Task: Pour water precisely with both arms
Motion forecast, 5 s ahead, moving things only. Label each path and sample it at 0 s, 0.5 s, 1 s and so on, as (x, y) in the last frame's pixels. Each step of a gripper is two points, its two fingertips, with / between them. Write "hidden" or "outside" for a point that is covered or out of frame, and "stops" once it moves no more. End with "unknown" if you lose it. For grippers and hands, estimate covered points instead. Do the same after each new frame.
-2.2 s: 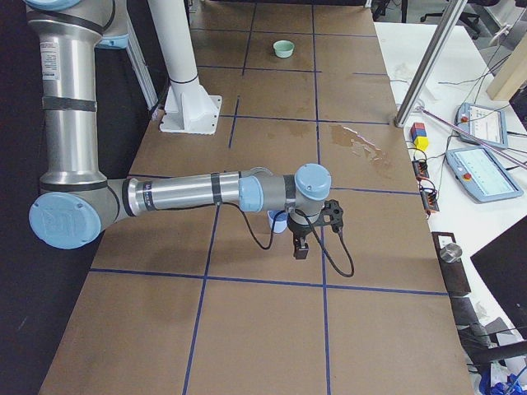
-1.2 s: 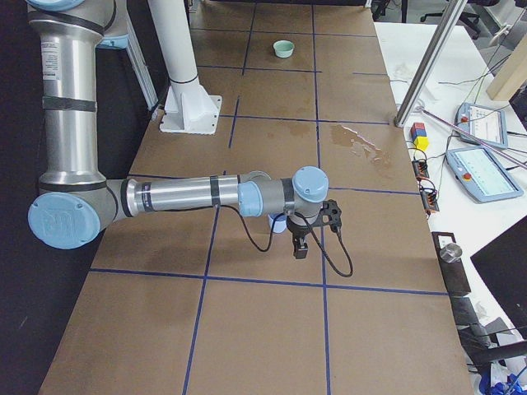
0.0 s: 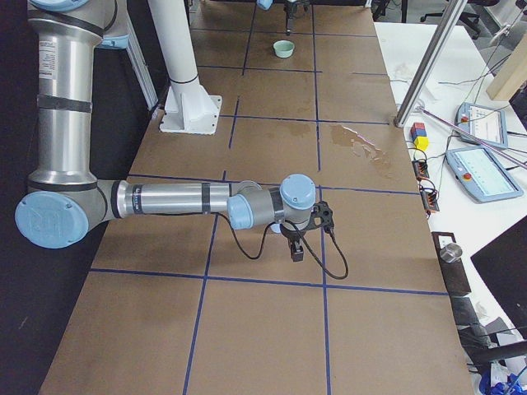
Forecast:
light green bowl: (283, 49) (283, 49) (283, 49) (283, 49) (287, 60) (292, 73) (291, 93) (289, 103) (287, 114) stops
robot's left gripper: (287, 33)/(288, 40) (283, 40)/(282, 47) (282, 44)/(282, 50) (283, 50)/(283, 52) (289, 53)/(289, 53) (292, 75)/(292, 75) (290, 104)/(290, 104) (287, 114)/(287, 114) (290, 109)/(289, 113) (298, 89)/(298, 94) (298, 84)/(299, 88)
robot's right gripper: (288, 231)/(295, 256) (288, 232)/(294, 258) (288, 232)/(294, 258) (288, 231)/(294, 257) (288, 231)/(294, 257) (287, 228)/(293, 254) (289, 224)/(295, 250) (289, 221)/(296, 247) (290, 218)/(297, 243) (289, 201)/(296, 225) (277, 196)/(284, 218)

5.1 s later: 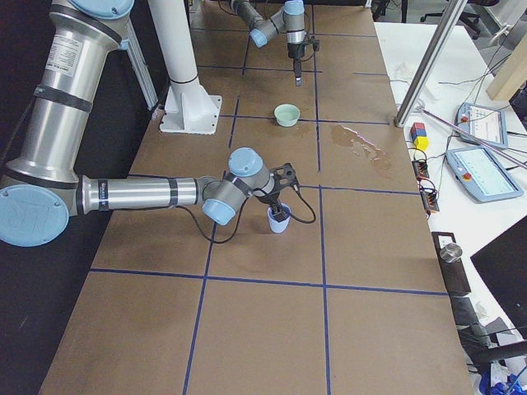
robot's right gripper: (275, 195)/(283, 216) (276, 189)/(283, 211) (282, 191)/(286, 213) (276, 195)/(278, 216) (271, 202)/(272, 223) (272, 206)/(272, 226) (274, 208)/(274, 228) (275, 207)/(276, 226) (275, 212)/(275, 231) (279, 209)/(280, 228) (282, 213)/(283, 232)

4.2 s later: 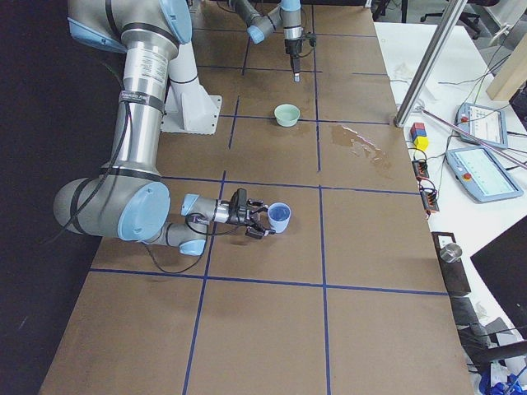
blue cup: (278, 217) (280, 218) (282, 218) (286, 214) (290, 209) (294, 182) (298, 153) (301, 130) (297, 124) (295, 120) (295, 118)
robot's right gripper: (276, 211)/(277, 230) (280, 211)/(281, 230) (284, 213)/(285, 232) (289, 209)/(290, 227) (296, 204)/(297, 220) (309, 176)/(314, 189) (313, 146)/(319, 156) (302, 126)/(309, 133) (297, 121)/(305, 126) (297, 119)/(305, 120) (296, 120)/(304, 117)

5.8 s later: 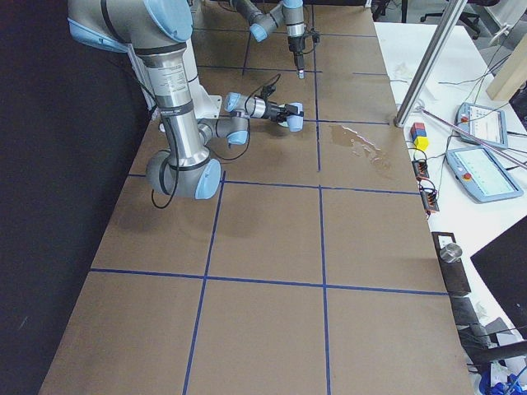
blue cup: (295, 117) (292, 115) (290, 121) (288, 147) (285, 172) (285, 193) (290, 200) (295, 207) (297, 212) stops
robot's right gripper: (296, 121)/(304, 115) (294, 116)/(302, 113) (292, 116)/(300, 120) (289, 140)/(296, 149) (284, 178)/(290, 191) (290, 189)/(294, 204) (297, 198)/(300, 214) (302, 203)/(305, 220) (301, 208)/(304, 225) (300, 207)/(302, 227) (297, 207)/(300, 228)

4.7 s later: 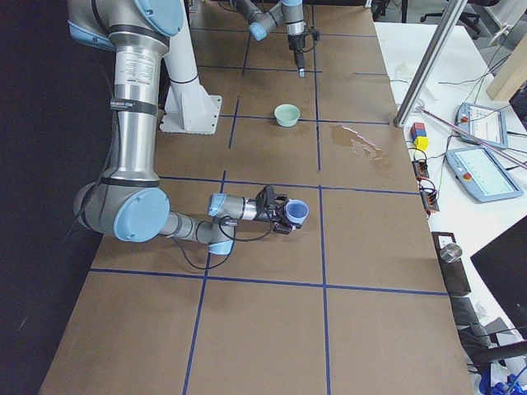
light green bowl: (287, 115) (287, 115) (287, 115) (287, 115) (287, 115) (287, 115) (288, 114) (290, 112) (293, 110) (302, 86) (303, 64)
robot's left gripper: (300, 76)/(303, 80) (300, 76)/(303, 80) (300, 76)/(303, 79) (299, 76)/(302, 79) (293, 85)/(295, 90) (287, 95)/(290, 103) (283, 102)/(287, 110) (285, 108)/(286, 112) (289, 107)/(289, 108) (303, 85)/(303, 85) (305, 61)/(305, 61)
robot's right gripper: (299, 206)/(302, 227) (293, 207)/(297, 228) (288, 199)/(293, 221) (288, 194)/(293, 217) (309, 186)/(314, 210) (327, 181)/(332, 207) (330, 187)/(339, 213) (326, 189)/(337, 216) (326, 188)/(337, 215) (324, 188)/(335, 214) (320, 189)/(328, 216)

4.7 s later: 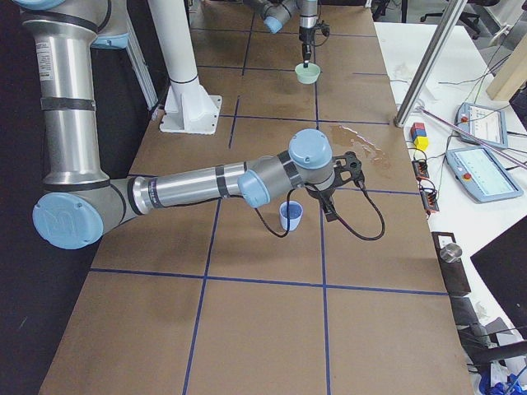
light green bowl: (307, 73) (298, 56) (292, 44) stops
robot's left gripper: (306, 72)/(306, 72) (301, 52)/(301, 52) (292, 42)/(292, 42) (290, 43)/(290, 43) (295, 40)/(294, 42) (308, 16)/(306, 21) outside outside outside outside outside/(298, 0)
robot's right gripper: (322, 188)/(332, 215) (320, 190)/(328, 217) (322, 193)/(329, 219) (324, 186)/(329, 212) (318, 189)/(324, 215) (306, 206)/(313, 233) (298, 215)/(304, 242) (290, 222)/(294, 249) (287, 228)/(290, 255) (283, 234)/(286, 261) (281, 239)/(284, 267)

